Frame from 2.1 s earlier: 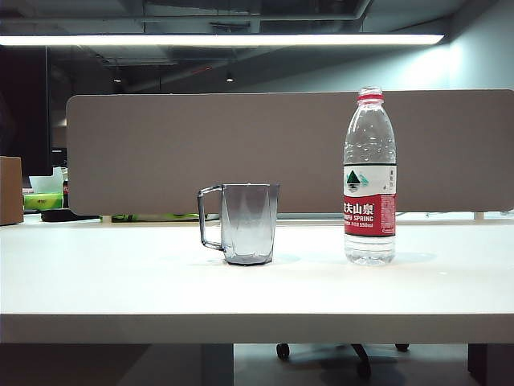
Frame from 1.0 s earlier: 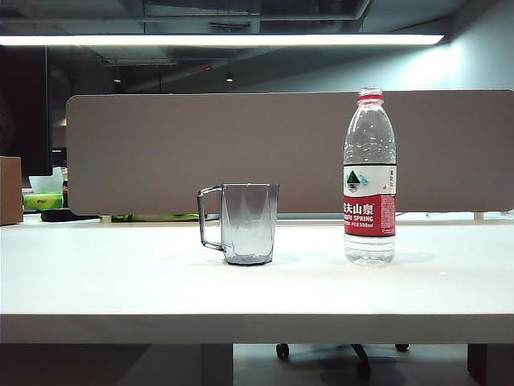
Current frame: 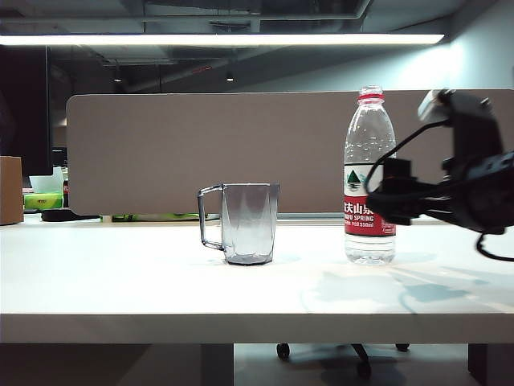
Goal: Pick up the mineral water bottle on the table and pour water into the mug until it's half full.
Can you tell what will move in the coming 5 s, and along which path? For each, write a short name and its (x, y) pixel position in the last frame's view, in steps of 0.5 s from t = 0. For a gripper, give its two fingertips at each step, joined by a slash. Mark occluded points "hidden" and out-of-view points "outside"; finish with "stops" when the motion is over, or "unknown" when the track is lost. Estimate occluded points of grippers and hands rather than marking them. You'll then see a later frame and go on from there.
clear water bottle with red label: (370, 177) (368, 177) (362, 177) (360, 168) (343, 135) (343, 132) (348, 142) (353, 153) (351, 154) (351, 151) (353, 148)
robot's right gripper: (369, 203)/(427, 209) (332, 193)/(383, 199) (337, 200)/(368, 203) (343, 193)/(367, 193) (333, 163)/(352, 150) (348, 150)/(360, 132) (361, 184)/(366, 163) (373, 181)/(373, 159) (370, 172)/(368, 149) (372, 166)/(367, 143) (373, 166)/(368, 142)

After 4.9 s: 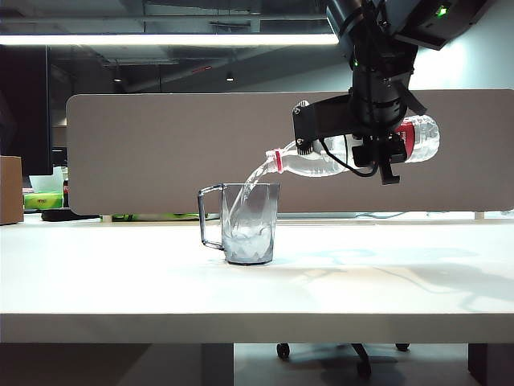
clear water bottle with red label: (353, 149) (351, 146) (344, 154) (343, 170) (347, 174) stops
robot's right gripper: (373, 166)/(368, 142) (371, 162)/(367, 138) (357, 178)/(362, 155) (331, 198)/(355, 193) (330, 202)/(356, 205) (319, 209)/(371, 215) (407, 175)/(422, 177) (480, 135)/(483, 135) outside outside outside

